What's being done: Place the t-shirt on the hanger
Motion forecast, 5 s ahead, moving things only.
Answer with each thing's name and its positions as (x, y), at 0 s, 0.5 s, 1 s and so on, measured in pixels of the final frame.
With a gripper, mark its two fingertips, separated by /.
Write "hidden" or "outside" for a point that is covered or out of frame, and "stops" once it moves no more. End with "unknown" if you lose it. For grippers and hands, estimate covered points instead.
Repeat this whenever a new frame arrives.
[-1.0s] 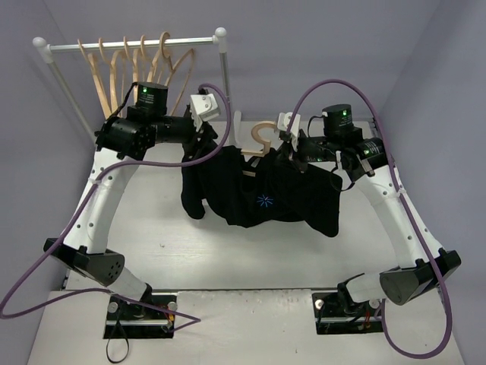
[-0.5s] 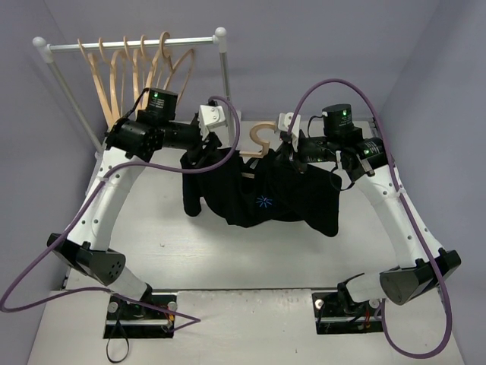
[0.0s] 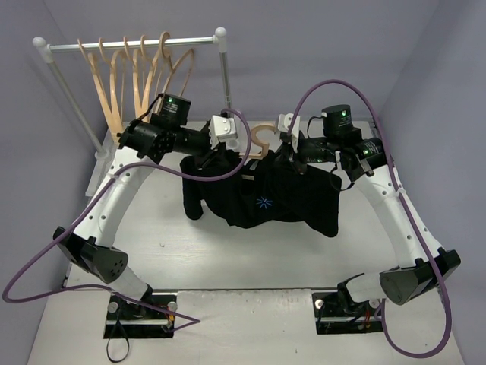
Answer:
black t-shirt: (259, 189) (253, 190) (242, 186) (240, 178) (240, 174) (240, 173) (240, 174) (243, 175) (251, 173) (251, 171) (244, 141)
wooden hanger: (253, 160) (249, 161) (241, 153) (240, 142) (240, 138) (240, 137) (239, 140) (239, 144) (244, 146) (250, 139) (243, 89)
robot's left gripper: (231, 160)/(232, 163) (228, 169)/(228, 170) (220, 164)/(220, 165) (221, 157)/(221, 158) (221, 157)/(221, 157) (221, 157)/(222, 157) (221, 158)/(221, 159) (216, 166)/(216, 166) (212, 165)/(212, 166) (217, 160)/(217, 160) (210, 108)/(210, 109)
robot's right gripper: (268, 164)/(268, 162) (272, 167)/(275, 154) (291, 165)/(302, 151) (290, 179)/(304, 170) (286, 175)/(301, 167) (288, 168)/(298, 164) (298, 162)/(298, 162) (330, 119)/(330, 119) (361, 107)/(361, 107) (354, 110)/(356, 109) (355, 98)/(382, 93)

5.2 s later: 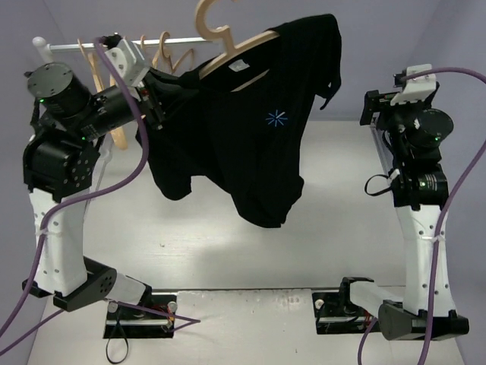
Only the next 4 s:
black t-shirt: (240, 122) (199, 135) (196, 166) (200, 175) (208, 163) (211, 160) stops
wooden hanger: (236, 59) (190, 52) (192, 92) (196, 101) (197, 75) (199, 76) stops
robot's left gripper: (194, 86)/(194, 87) (158, 83)/(158, 84) (155, 107)/(155, 107) (174, 123)/(174, 124) (185, 84)/(186, 84) (187, 96)/(197, 98) (110, 121)/(142, 124) (97, 196)/(127, 193) (107, 194)/(135, 191)
robot's right gripper: (368, 95)/(400, 90) (362, 106)/(391, 104) (348, 115)/(375, 113) (327, 143)/(351, 141) (320, 145)/(343, 142) (319, 152)/(342, 148) (337, 152)/(370, 149) (339, 165)/(372, 165) (342, 165)/(375, 167)

